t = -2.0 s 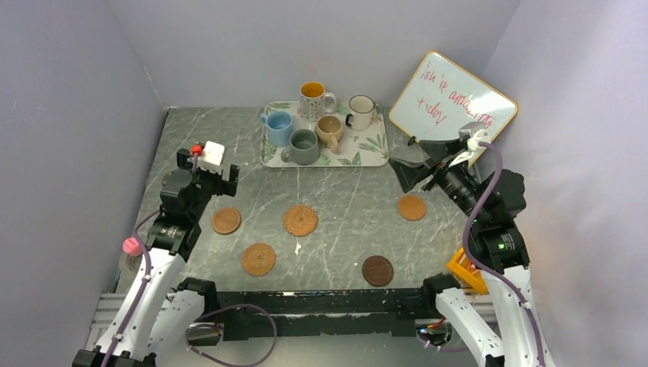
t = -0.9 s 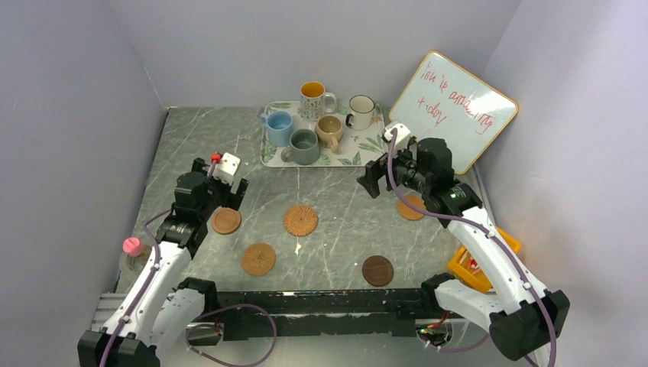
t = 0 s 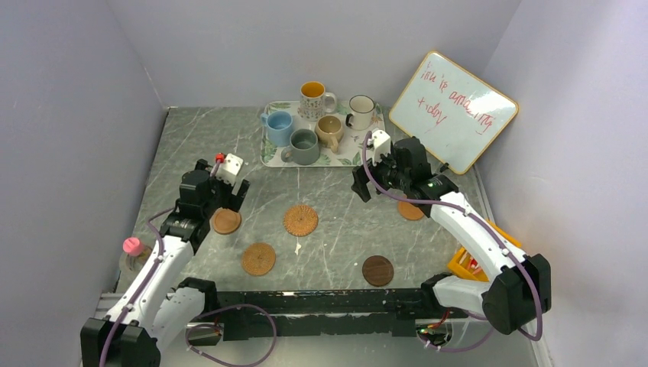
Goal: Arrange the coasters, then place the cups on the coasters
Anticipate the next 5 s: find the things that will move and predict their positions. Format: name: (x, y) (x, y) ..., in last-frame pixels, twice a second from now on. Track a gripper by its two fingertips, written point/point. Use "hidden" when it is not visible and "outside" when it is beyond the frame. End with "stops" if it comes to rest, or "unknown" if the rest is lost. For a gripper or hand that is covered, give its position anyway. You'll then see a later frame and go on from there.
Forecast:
dark brown wooden coaster: (378, 271) (378, 271) (378, 271) (378, 271) (378, 271) (378, 271) (378, 271) (372, 256) (368, 247) (365, 238) (364, 237)
robot's left gripper: (213, 175)/(241, 189) (208, 181)/(234, 196) (203, 191)/(227, 209) (205, 201)/(226, 220) (219, 193)/(238, 214) (237, 182)/(254, 204) (231, 180)/(250, 203) (234, 197)/(248, 224) (243, 212)/(252, 240) (258, 223)/(259, 252) (274, 206)/(275, 234)
robot's right gripper: (352, 187)/(374, 169) (353, 187)/(374, 169) (353, 187)/(374, 170) (353, 188)/(374, 170) (363, 203)/(381, 180) (374, 243)/(381, 214) (374, 265)/(372, 235) (363, 246)/(364, 217) (350, 209)/(360, 181) (337, 196)/(352, 165) (337, 201)/(352, 171)

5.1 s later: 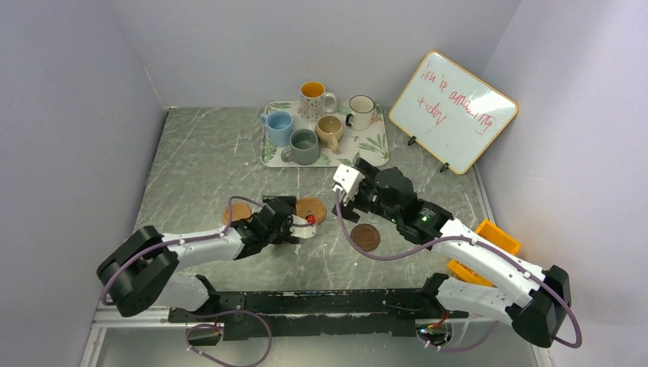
light brown wooden coaster: (237, 216) (237, 216) (237, 216) (237, 216) (237, 216) (241, 201) (249, 191) (257, 186) stops
woven rattan coaster: (310, 212) (326, 200) stops
dark brown wooden coaster: (364, 237) (364, 237) (364, 237) (364, 237) hidden hidden hidden hidden (303, 258) stops
robot's left gripper: (278, 199)/(280, 226) (291, 183)/(295, 209) (287, 167)/(299, 194) (217, 186)/(234, 208) (211, 190)/(228, 212) (222, 171)/(239, 192) (243, 156)/(261, 175) (219, 161)/(241, 179) (204, 176)/(229, 193) (210, 180)/(234, 199) (272, 195)/(281, 223)
robot's right gripper: (338, 201)/(353, 171) (351, 181)/(374, 155) (359, 187)/(380, 161) (358, 225)/(367, 196) (362, 243)/(367, 214) (359, 241)/(365, 211) (358, 239)/(364, 211) (349, 242)/(352, 213) (310, 256)/(306, 226) (289, 238)/(290, 206) (335, 193)/(351, 162)

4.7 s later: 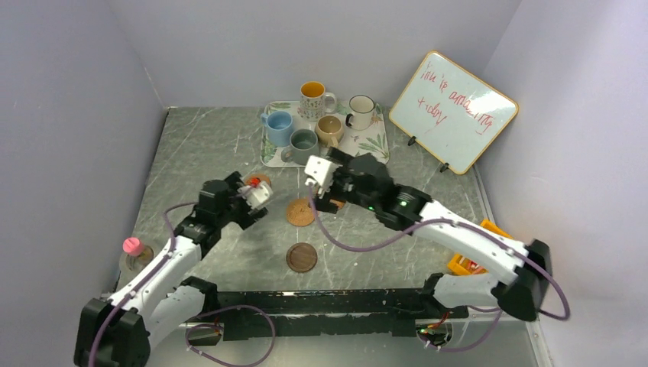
dark brown wooden coaster: (301, 258) (301, 258) (301, 258) (301, 258) hidden (255, 230) (235, 215) (223, 205) (221, 205) (221, 205) hidden
robot's left gripper: (238, 184)/(256, 208) (292, 206)/(296, 235) (300, 220)/(301, 249) (293, 219)/(294, 248) (263, 212)/(270, 239) (235, 199)/(248, 223) (208, 187)/(228, 207) (191, 181)/(213, 198) (190, 174)/(214, 191) (212, 174)/(233, 193) (215, 179)/(238, 197)
robot's right gripper: (314, 195)/(326, 162) (341, 193)/(358, 163) stops

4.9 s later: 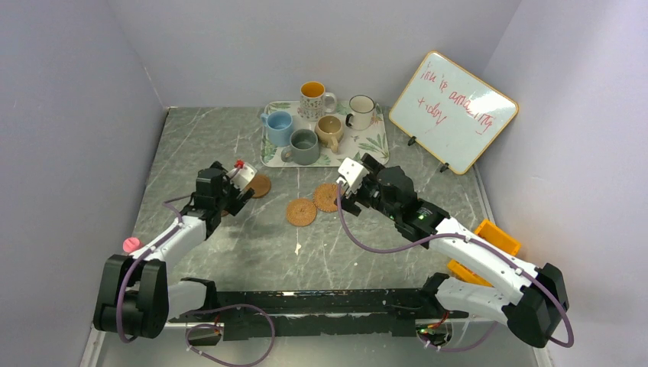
light brown wooden coaster: (257, 186) (257, 186) (257, 186) (257, 186) (257, 186) (257, 186) (259, 186) (260, 186) (261, 189) (261, 193) (260, 200)
robot's left gripper: (215, 178)/(237, 196) (213, 184)/(236, 200) (206, 184)/(230, 198) (196, 184)/(221, 195) (193, 174)/(221, 184) (230, 160)/(253, 176) (242, 167)/(263, 185) (244, 170)/(264, 188) (242, 176)/(261, 195) (241, 182)/(259, 202) (238, 188)/(255, 209)

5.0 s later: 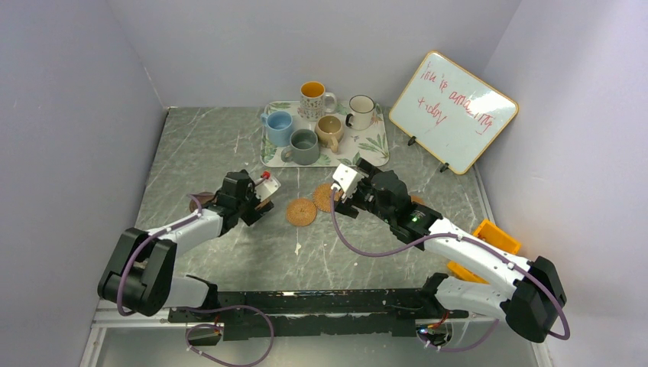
woven rattan coaster: (329, 198) (329, 198) (329, 198) (329, 198) (329, 198) (329, 198) (329, 198) (331, 198) (358, 192) (373, 188) (375, 187)
robot's left gripper: (237, 188)/(255, 209) (229, 182)/(248, 202) (222, 181)/(241, 200) (219, 181)/(240, 200) (227, 175)/(250, 194) (243, 188)/(262, 210) (268, 182)/(283, 207) (289, 187)/(300, 213) (311, 187)/(319, 213) (348, 182)/(354, 207) (333, 170)/(343, 197)
robot's right gripper: (339, 196)/(356, 168) (339, 196)/(356, 168) (339, 196)/(355, 169) (339, 196)/(355, 169) (338, 200)/(353, 172) (346, 197)/(363, 173) (339, 191)/(358, 169) (333, 192)/(351, 173) (366, 183)/(388, 170) (398, 189)/(422, 175) (405, 211)/(427, 194)

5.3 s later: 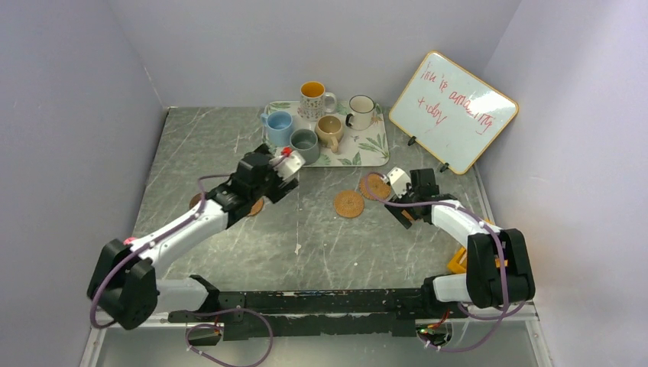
smooth orange coaster: (411, 209) hidden hidden hidden (385, 230) (353, 244) (317, 241) (299, 220) (299, 206) stops
robot's left gripper: (263, 159)/(283, 182) (229, 179)/(253, 198) (228, 176)/(253, 193) (229, 177)/(254, 195) (229, 177)/(254, 194) (223, 176)/(249, 192) (197, 178)/(227, 187) (180, 182)/(211, 185) stops
robot's right gripper: (404, 218)/(424, 198) (387, 235)/(399, 209) (407, 212)/(426, 191) (402, 214)/(417, 191) (374, 239)/(378, 210) (343, 243)/(342, 215) (308, 234)/(311, 206) (293, 205)/(304, 181) (298, 195)/(312, 173) stops

